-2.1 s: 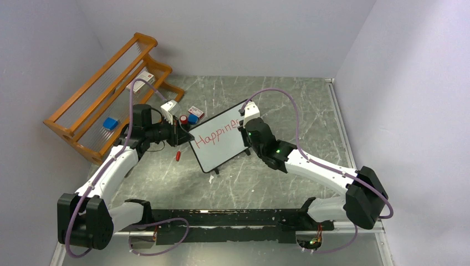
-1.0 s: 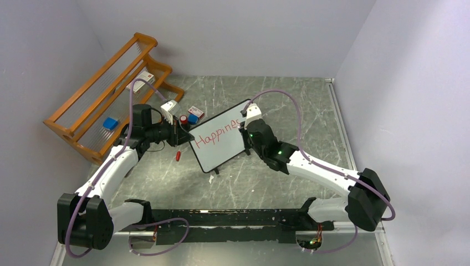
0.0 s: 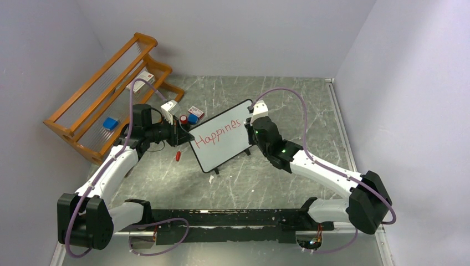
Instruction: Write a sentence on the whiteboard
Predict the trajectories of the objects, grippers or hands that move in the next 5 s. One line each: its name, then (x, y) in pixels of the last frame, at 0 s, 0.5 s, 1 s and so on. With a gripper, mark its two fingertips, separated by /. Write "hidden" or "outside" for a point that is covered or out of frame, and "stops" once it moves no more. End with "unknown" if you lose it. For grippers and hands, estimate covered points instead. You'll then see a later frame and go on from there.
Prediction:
white marker with red tip: (249, 126) (248, 124) (248, 124) (247, 122) (247, 123) (247, 124) (248, 125) (249, 127) (249, 129) (246, 134) (243, 145)
robot's right gripper: (248, 128)/(250, 127) (248, 125)/(249, 124) (247, 125)/(249, 124) (245, 123)/(247, 123) (245, 124)/(246, 124) (245, 125)/(247, 125) (247, 127)/(249, 126) (248, 130)/(249, 130) (247, 130)/(249, 130) (250, 128)/(251, 128) (243, 141)/(245, 141)

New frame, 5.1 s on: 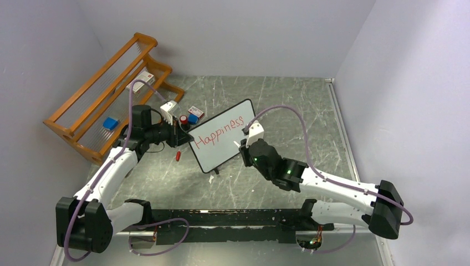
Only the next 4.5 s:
white marker with red tip: (242, 148) (227, 165) (214, 163) (207, 161) stops
robot's right gripper: (241, 148)/(242, 147) (227, 163)/(229, 162) (212, 159)/(214, 158) (206, 160)/(208, 159) (206, 160)/(208, 159) (208, 161)/(210, 160) stops

